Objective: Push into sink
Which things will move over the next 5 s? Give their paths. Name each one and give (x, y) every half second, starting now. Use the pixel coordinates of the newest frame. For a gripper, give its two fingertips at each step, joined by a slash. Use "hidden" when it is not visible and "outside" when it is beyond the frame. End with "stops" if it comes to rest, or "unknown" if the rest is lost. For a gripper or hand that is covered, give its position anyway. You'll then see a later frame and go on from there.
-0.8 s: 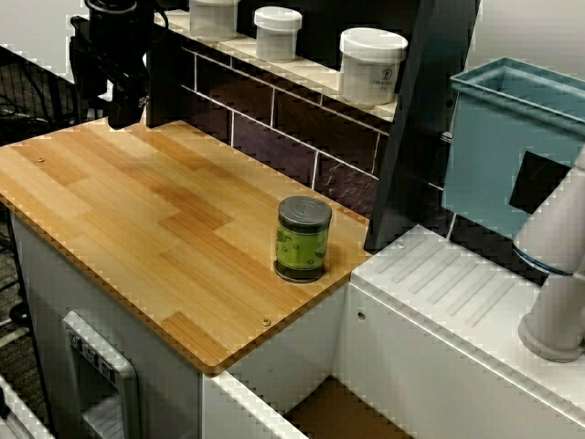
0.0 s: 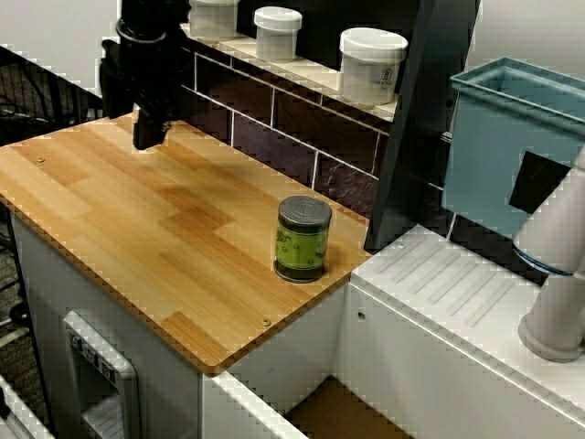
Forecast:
green-labeled tin can: (302, 239) (302, 239) (302, 239) (302, 239) (303, 241) (305, 245) (310, 257) (319, 290) (338, 357) (359, 413) (368, 409)
black robot gripper: (144, 146)/(115, 115) (180, 159)/(156, 125) (212, 174)/(190, 139) (239, 186)/(218, 149) (259, 199)/(239, 162) (275, 214)/(255, 175) (280, 225)/(260, 186) (291, 253)/(271, 208) (303, 283)/(284, 232) (314, 306)/(295, 251) (314, 308)/(295, 253)

